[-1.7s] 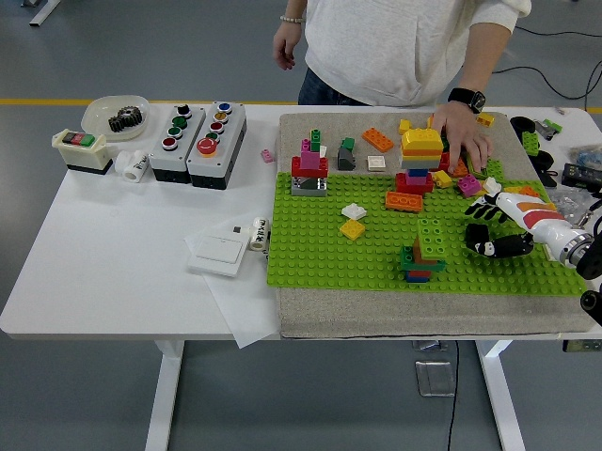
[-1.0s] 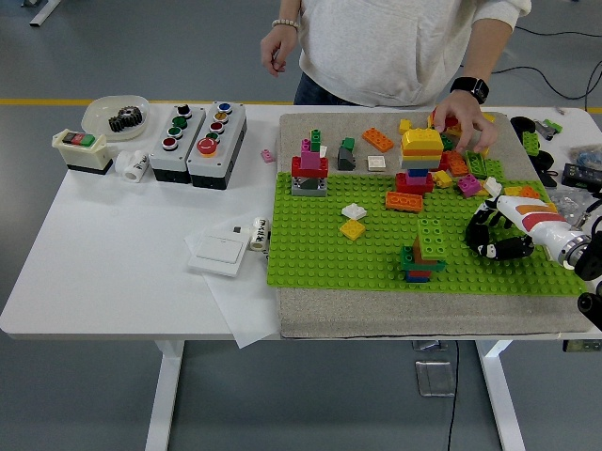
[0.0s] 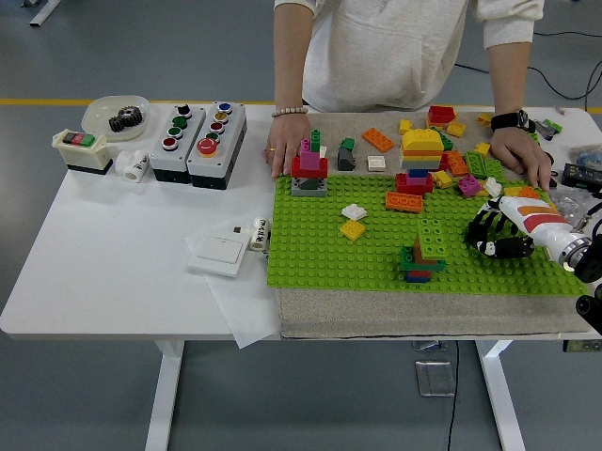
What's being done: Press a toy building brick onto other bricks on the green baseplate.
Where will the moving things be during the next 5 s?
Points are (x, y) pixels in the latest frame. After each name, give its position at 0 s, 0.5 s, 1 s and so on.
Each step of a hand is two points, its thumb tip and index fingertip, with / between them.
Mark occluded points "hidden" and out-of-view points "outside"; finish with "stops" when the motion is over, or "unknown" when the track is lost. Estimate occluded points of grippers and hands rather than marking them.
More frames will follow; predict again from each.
black toy brick: (477, 235) (483, 209) (485, 187) (469, 186) (448, 209) (439, 219) (435, 227) stops
white and black robot hand: (469, 242)/(470, 225) (475, 217)/(476, 199) (477, 195)/(478, 178) (464, 196)/(461, 175) (446, 222)/(439, 198) (439, 233)/(432, 207) (436, 241)/(428, 215) stops
human hand on the right: (520, 171)/(534, 185) (513, 168)/(534, 184) (508, 165)/(534, 183) (508, 165)/(535, 183) (510, 165)/(540, 181) (516, 168)/(543, 182) stops

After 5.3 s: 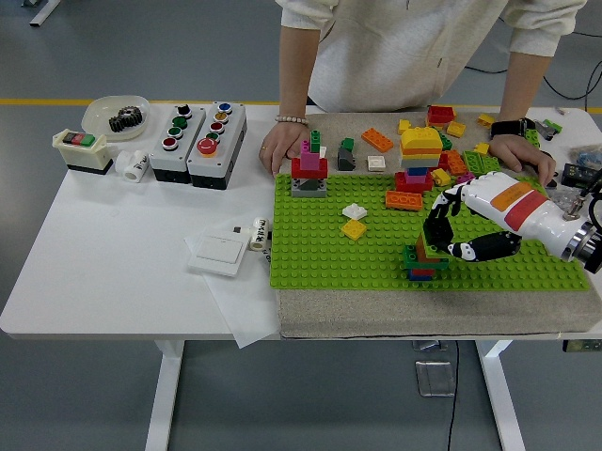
white and black robot hand: (437, 245)/(431, 219) (436, 246)/(430, 218) (434, 254)/(421, 204) (433, 245)/(423, 195) (431, 241)/(428, 201) (430, 249)/(429, 214) (430, 257)/(434, 218) (431, 258)/(435, 221) (429, 258)/(432, 221) stops

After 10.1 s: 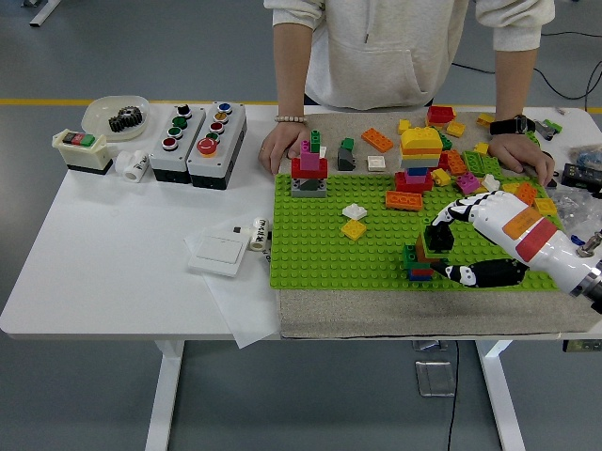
white and black robot hand: (430, 265)/(432, 227) (430, 263)/(432, 225) (435, 264)/(436, 225) (436, 266)/(438, 228) (436, 268)/(438, 230) (437, 267)/(439, 230) (435, 274)/(438, 237) (434, 280)/(436, 243) (434, 281)/(436, 244) (434, 281)/(436, 244) (433, 275)/(435, 239)

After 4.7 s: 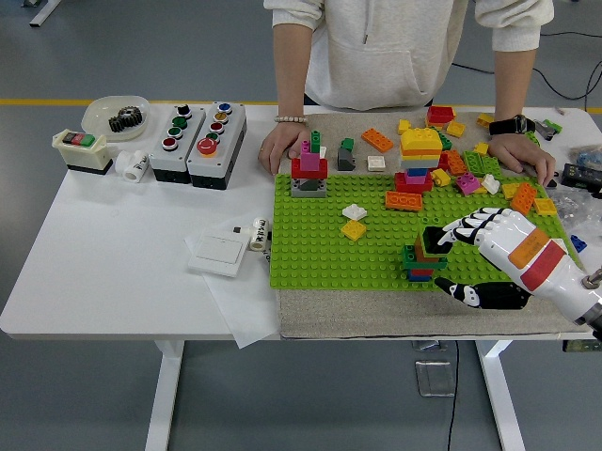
white and black robot hand: (435, 281)/(436, 244) (433, 272)/(435, 235) (428, 278)/(429, 243) (426, 281)/(426, 247) (424, 278)/(424, 246) (423, 275)/(420, 245) (422, 275)/(420, 245) (424, 270)/(421, 240) (423, 274)/(421, 245) (423, 274)/(420, 245) (441, 225)/(442, 190)
human hand on the left: (295, 156)/(275, 174) (294, 153)/(275, 164) (189, 57)/(177, 64) outside outside outside outside outside outside outside outside
human hand on the right: (519, 170)/(542, 183) (523, 169)/(546, 179) (402, 95)/(418, 97) (263, 76)/(277, 79) (134, 92)/(150, 100) outside outside outside outside outside outside

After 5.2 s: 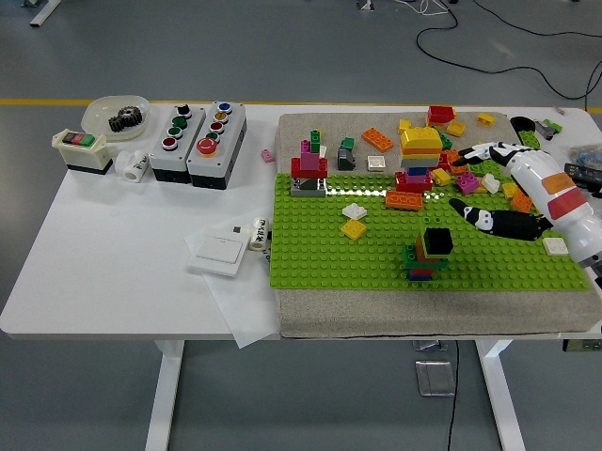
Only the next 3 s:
white and black robot hand: (450, 201)/(452, 163) (512, 106)/(524, 64) (579, 72)/(555, 67) (598, 67)/(563, 69) (600, 72)/(574, 66) stops

